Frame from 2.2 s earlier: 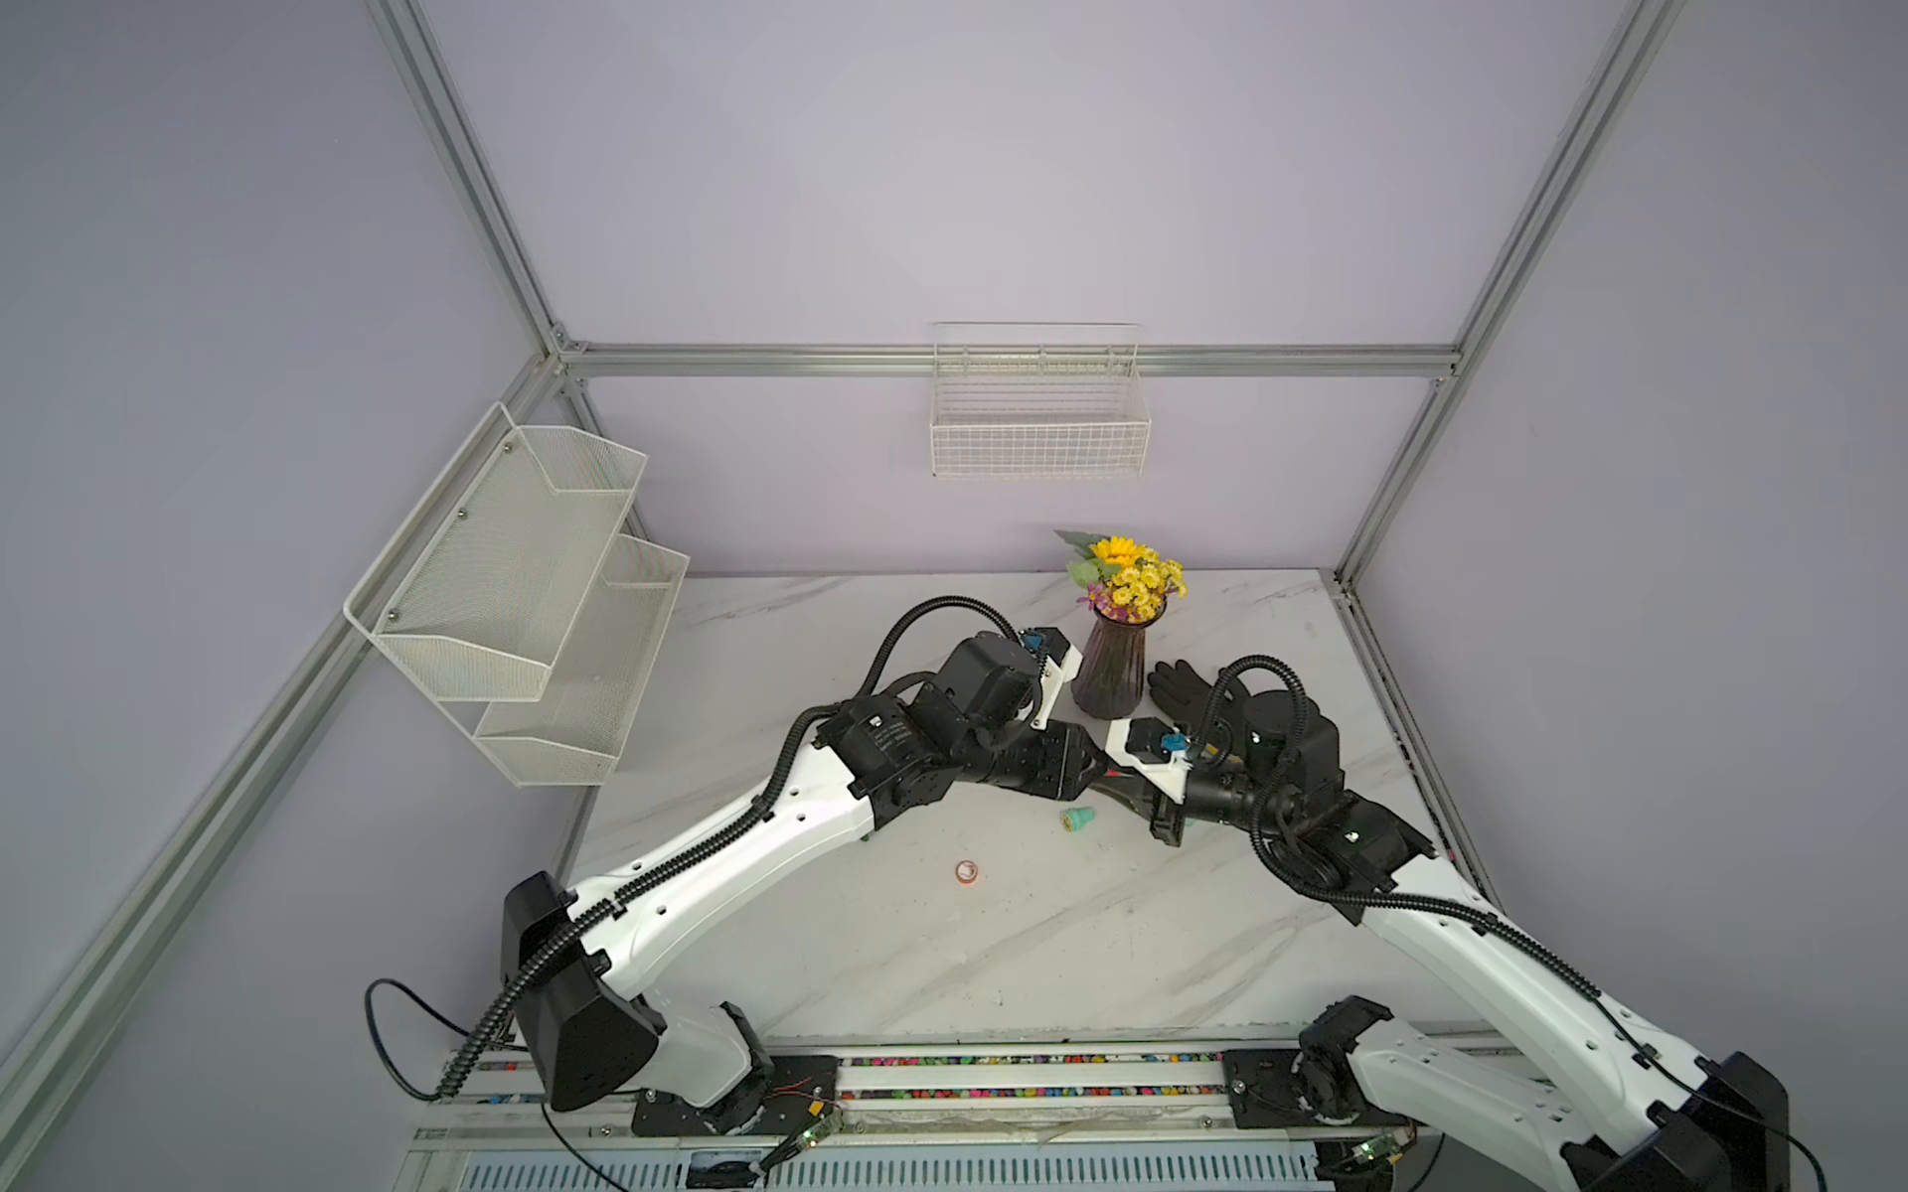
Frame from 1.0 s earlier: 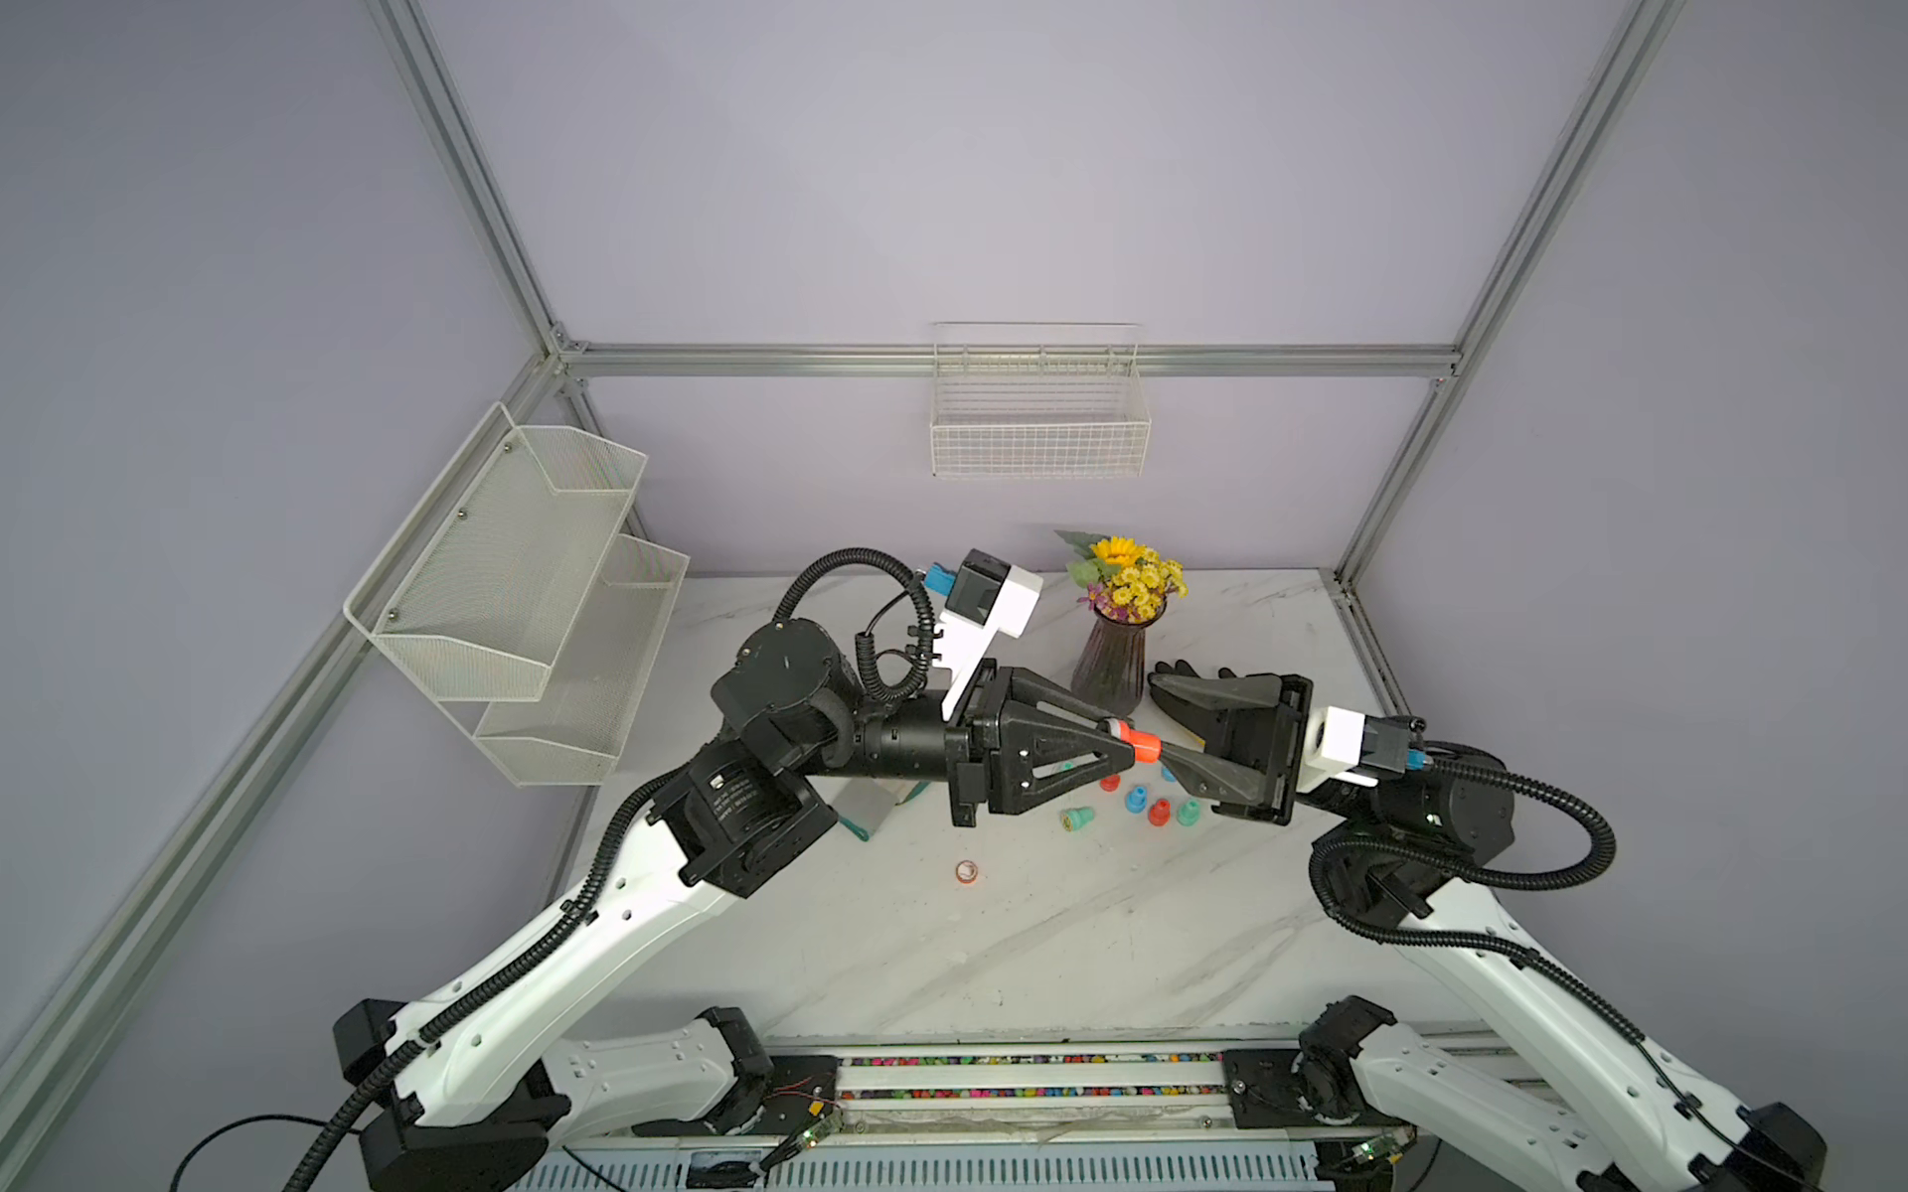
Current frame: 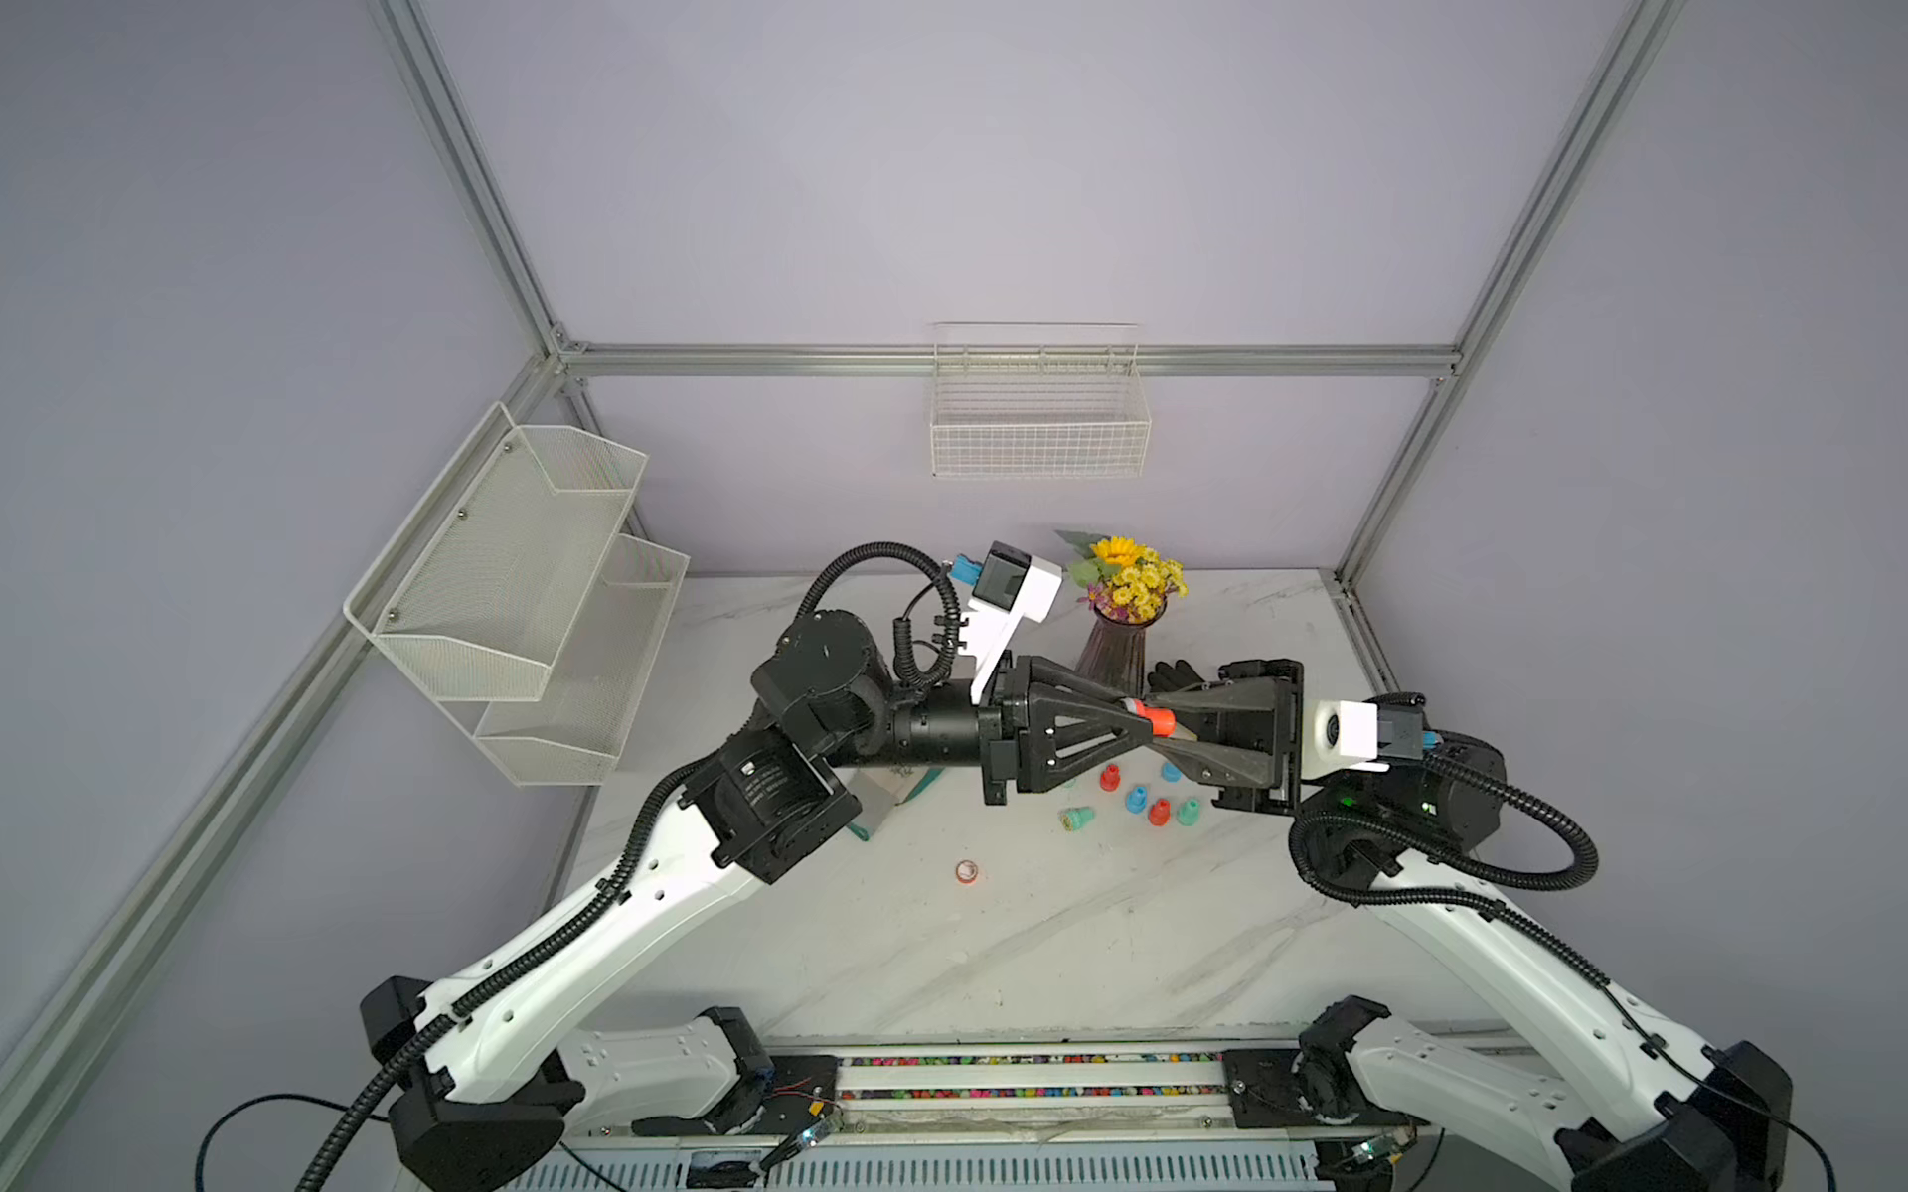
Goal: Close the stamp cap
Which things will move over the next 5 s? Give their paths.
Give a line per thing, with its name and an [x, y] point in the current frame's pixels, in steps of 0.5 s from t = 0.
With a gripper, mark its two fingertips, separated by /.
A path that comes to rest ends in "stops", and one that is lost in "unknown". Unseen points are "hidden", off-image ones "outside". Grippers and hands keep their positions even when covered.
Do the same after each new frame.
red stamp: [1151, 715] [1150, 711] [1148, 706] [1145, 700] [1124, 674] [1124, 678] [1126, 686] [1123, 689] [1119, 691] [1120, 690] [1133, 699]
red round stamp cap: [966, 870] [966, 870] [966, 870] [966, 870] [966, 870] [966, 870] [966, 870] [966, 870] [966, 870] hidden [1076, 724]
robot's left gripper: [1144, 710]/[1148, 727] [1143, 706]/[1148, 722] [1144, 703]/[1149, 718] [1140, 693]/[1147, 715] [1003, 681]/[1046, 698] [957, 806]/[1003, 815] [950, 854]/[983, 861] [955, 867]/[981, 871] [956, 871]/[979, 874] [973, 844]/[991, 847] [1044, 723]/[1059, 731]
robot's right gripper: [1147, 742]/[1149, 703] [1140, 737]/[1142, 700] [1136, 736]/[1141, 693] [1136, 720]/[1140, 693] [1121, 665]/[1128, 649] [1125, 683]/[1136, 677] [1129, 689]/[1140, 684] [1124, 691]/[1135, 686] [1119, 694]/[1130, 688] [1117, 695]/[1128, 689] [1128, 705]/[1134, 692]

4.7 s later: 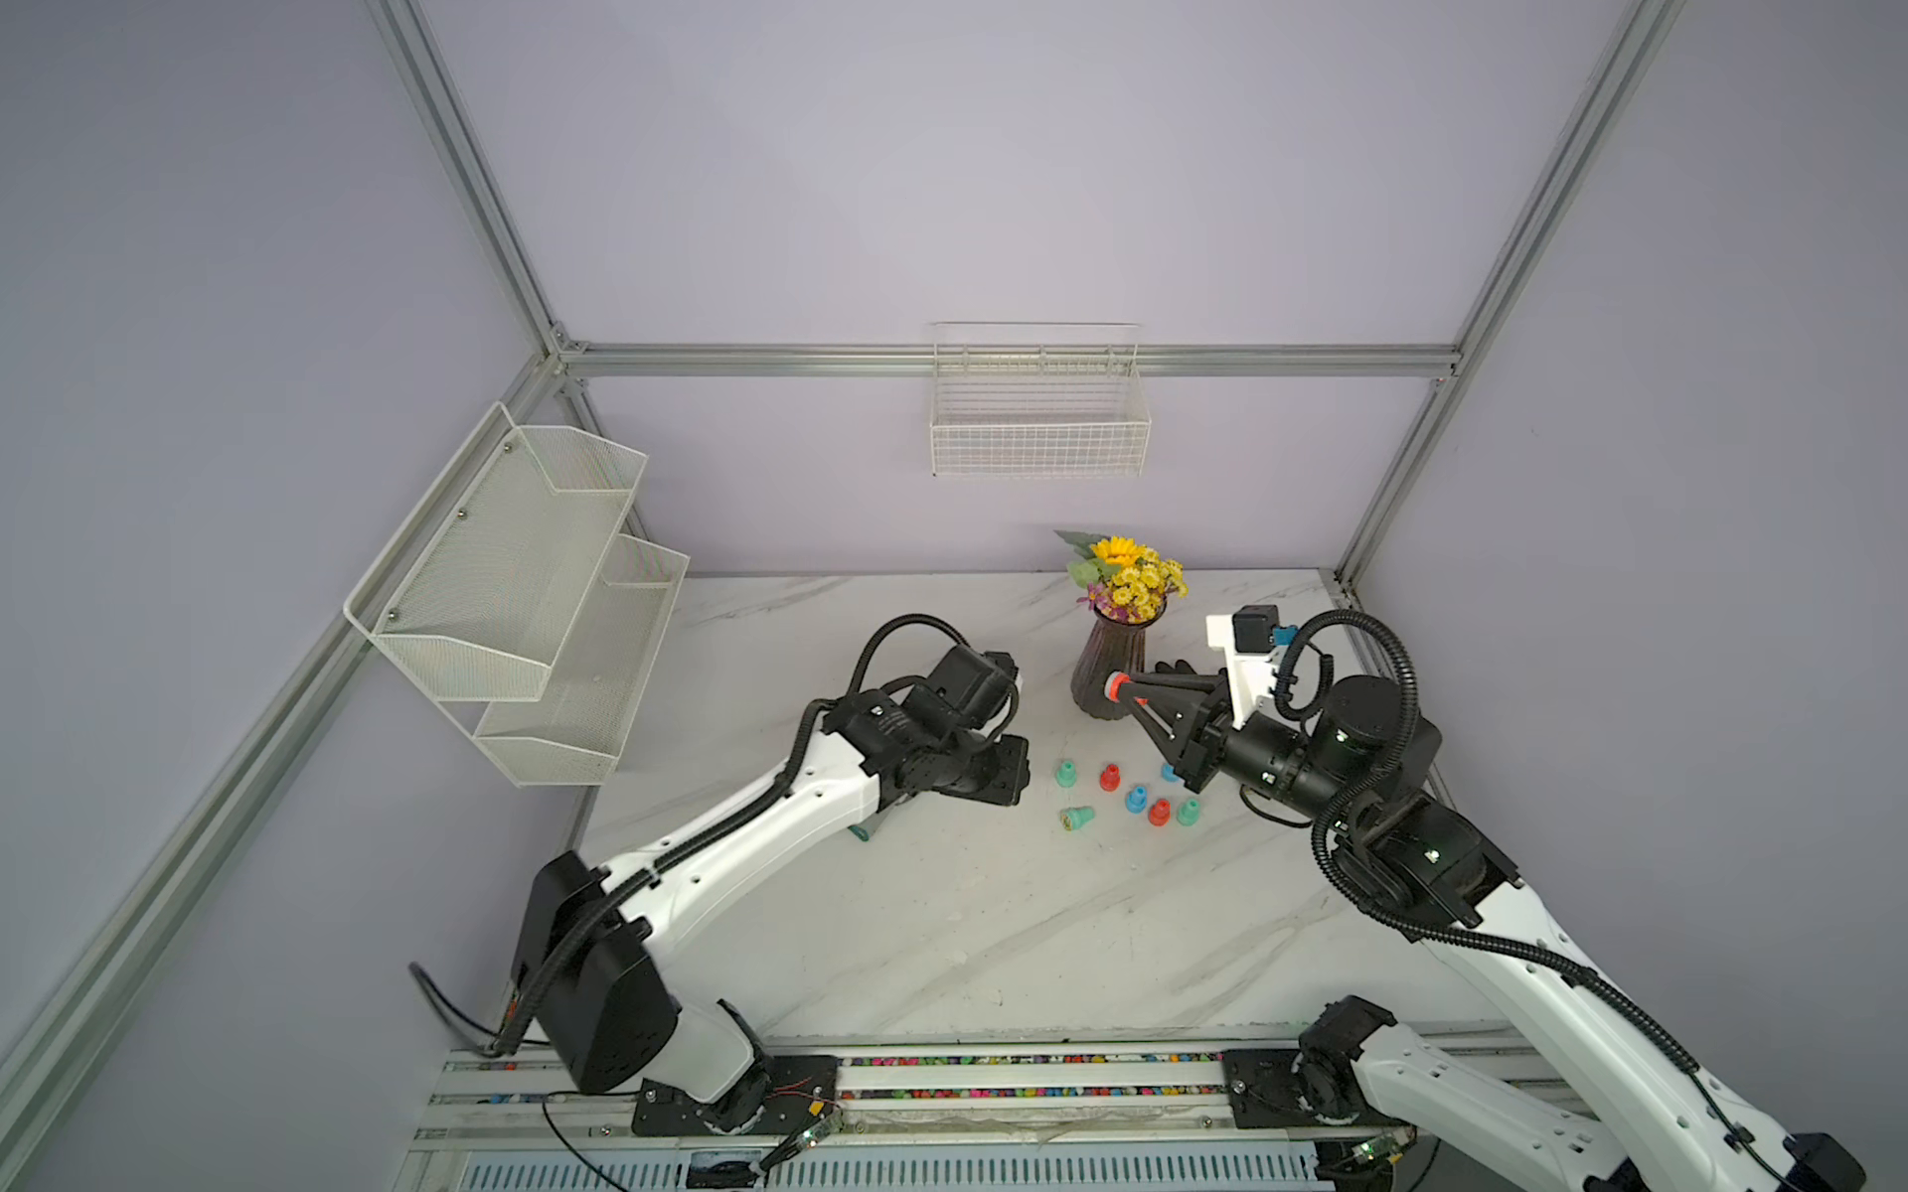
red stamp: [1121, 688] [1142, 706] [1159, 726] [1148, 732] [1135, 735] [1135, 738] [1136, 732] [1136, 727] [1136, 725] [1123, 735] [1113, 753]
red round stamp cap: hidden [1076, 724] [1086, 737] [1102, 734] [1106, 733] [1111, 735] [1114, 728] [1116, 721] [1120, 721] [1108, 735] [1102, 754]
robot's left gripper: [1007, 778]/[1025, 781] [1069, 723]/[1079, 735] [1089, 730]/[1087, 752] [1103, 728]/[1101, 747] [1106, 726]/[1104, 744] [1109, 732]/[1108, 748] [1120, 721]/[1120, 738] [1114, 727]/[1116, 749] [1129, 720]/[1132, 743] [1113, 736]/[1119, 765] [1039, 752]/[1070, 815]
robot's right gripper: [1120, 692]/[1130, 684] [1143, 716]/[1145, 697] [1168, 743]/[1165, 718] [1150, 747]/[1146, 723] [1133, 750]/[1129, 727] [1127, 754]/[1125, 732] [1133, 740]/[1132, 718] [1124, 741]/[1121, 721] [1130, 734]/[1124, 714] [1126, 753]/[1121, 733] [1115, 742]/[1122, 732]

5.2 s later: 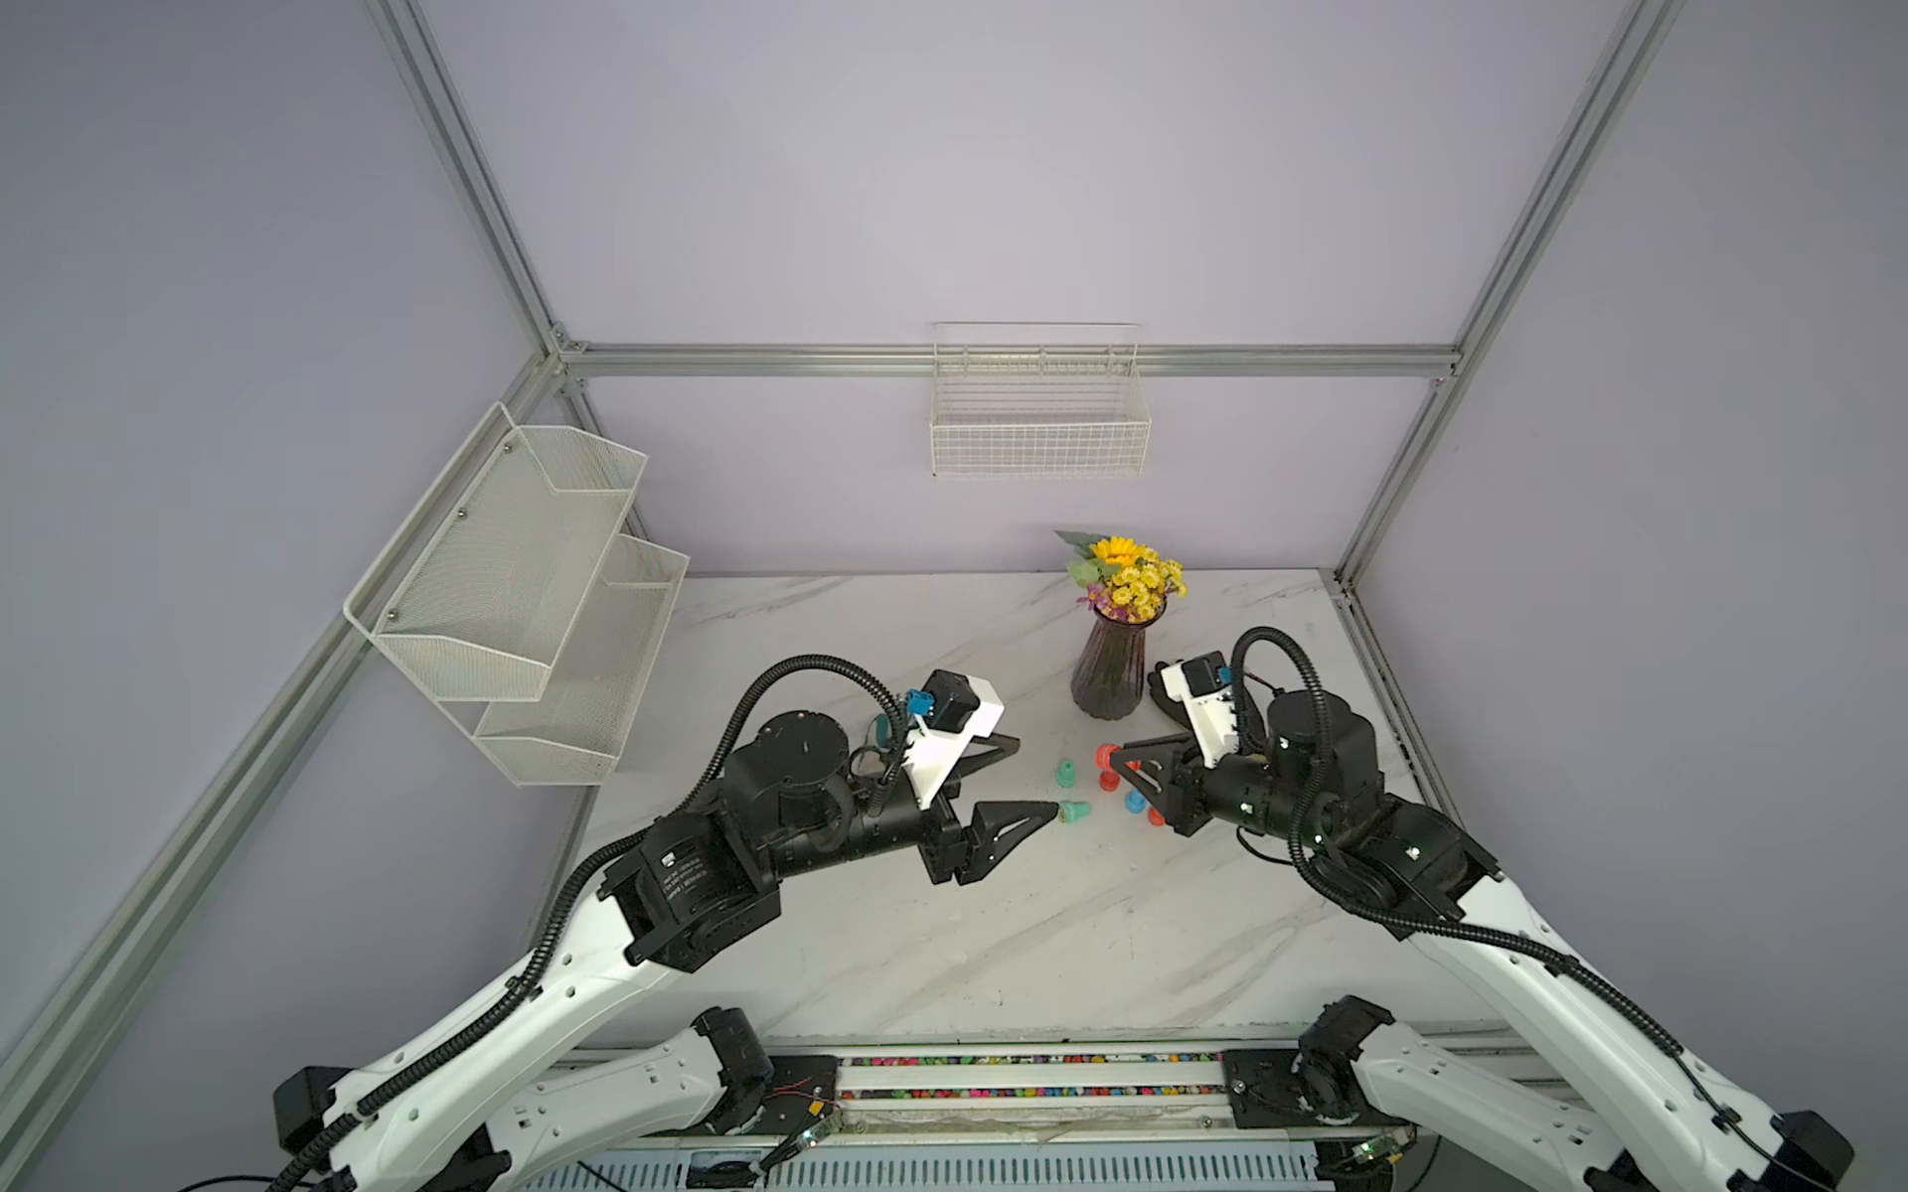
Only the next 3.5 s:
red stamp: [1112, 760] [1118, 855] hidden hidden hidden [1121, 870] stops
red round stamp cap: [1103, 760] [1115, 858] hidden hidden hidden [1121, 873] stops
robot's left gripper: [1020, 746]/[1055, 808] [1005, 746]/[1046, 801] [991, 739]/[1034, 794] [981, 741]/[1025, 795] [968, 740]/[1014, 793] [892, 723]/[966, 760] [754, 772]/[838, 771] [691, 786]/[770, 771]
robot's right gripper: [1113, 759]/[1123, 753] [1118, 849]/[1131, 847] [1113, 865]/[1126, 863] [1110, 872]/[1124, 868] [1100, 869]/[1128, 861] [1113, 802]/[1163, 797] [1230, 740]/[1307, 751] [1246, 751]/[1316, 767]

